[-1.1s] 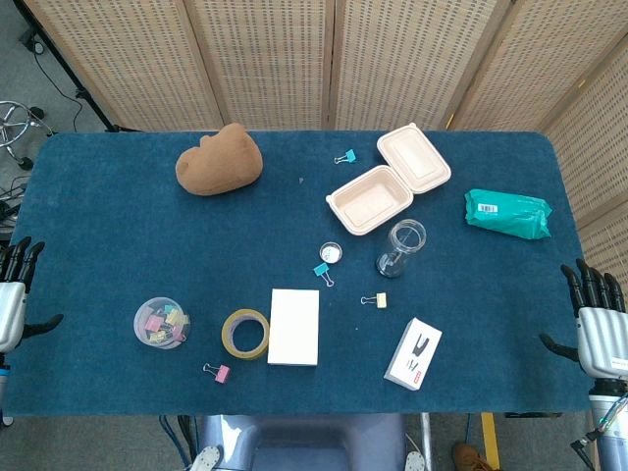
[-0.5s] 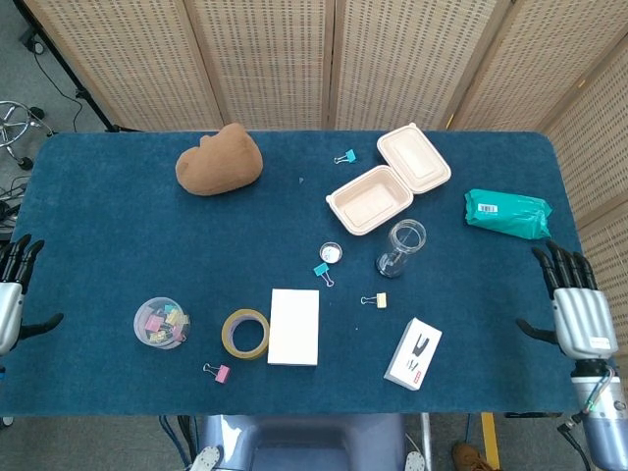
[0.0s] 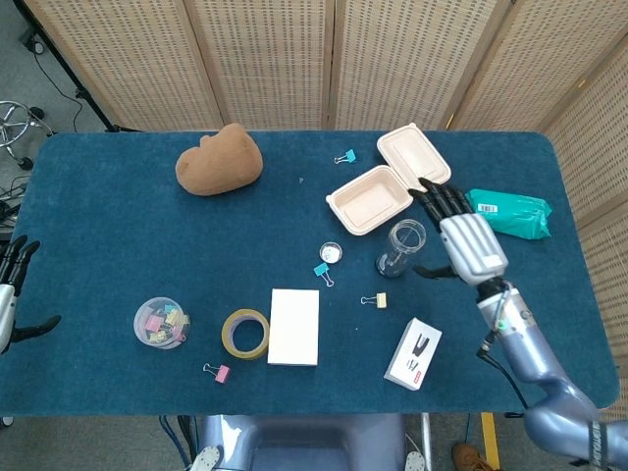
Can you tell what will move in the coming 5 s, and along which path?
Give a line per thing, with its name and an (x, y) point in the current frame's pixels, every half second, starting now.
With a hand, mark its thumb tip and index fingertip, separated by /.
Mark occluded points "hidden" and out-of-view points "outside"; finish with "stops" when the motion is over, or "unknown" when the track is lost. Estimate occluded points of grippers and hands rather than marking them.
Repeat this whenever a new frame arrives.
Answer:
small round metal strainer: (331, 253) (331, 253) (331, 253) (331, 253) (330, 253) (330, 253) (330, 253) (324, 249) (319, 233) (344, 212) (390, 215)
left robot hand: (61, 317)/(39, 242) (58, 317)/(36, 241) (52, 314)/(25, 237) (50, 315)/(23, 238) (50, 316)/(22, 239) (49, 317)/(22, 240) (51, 319)/(25, 241) (51, 319)/(25, 241) (50, 319)/(24, 242) (51, 321)/(25, 243) (55, 322)/(29, 244)
right robot hand: (413, 268)/(409, 190) (334, 251)/(322, 208) (325, 257)/(316, 235) (324, 257)/(316, 243) (325, 257)/(319, 246) (327, 258)/(321, 246) (328, 258)/(324, 246) (325, 254)/(320, 242) (324, 237)/(317, 225) (350, 216)/(344, 203) (396, 219)/(390, 205)

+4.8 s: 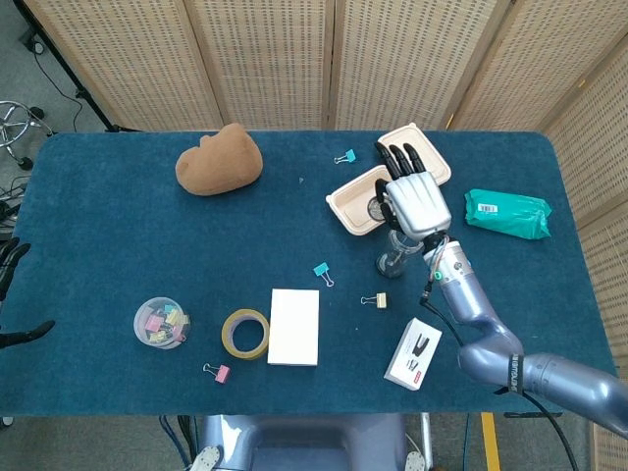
small round metal strainer: (380, 209) (404, 225) (410, 231) (409, 233) stops
right robot hand: (386, 213)/(380, 199) (411, 228)/(406, 214) (418, 233)/(414, 221) (417, 236)/(412, 224) (416, 234)/(404, 220) (416, 229)/(402, 210) (419, 239)/(403, 216) (424, 251)/(404, 228) (429, 253)/(410, 233) (434, 252)/(417, 236) (431, 250)/(415, 235)

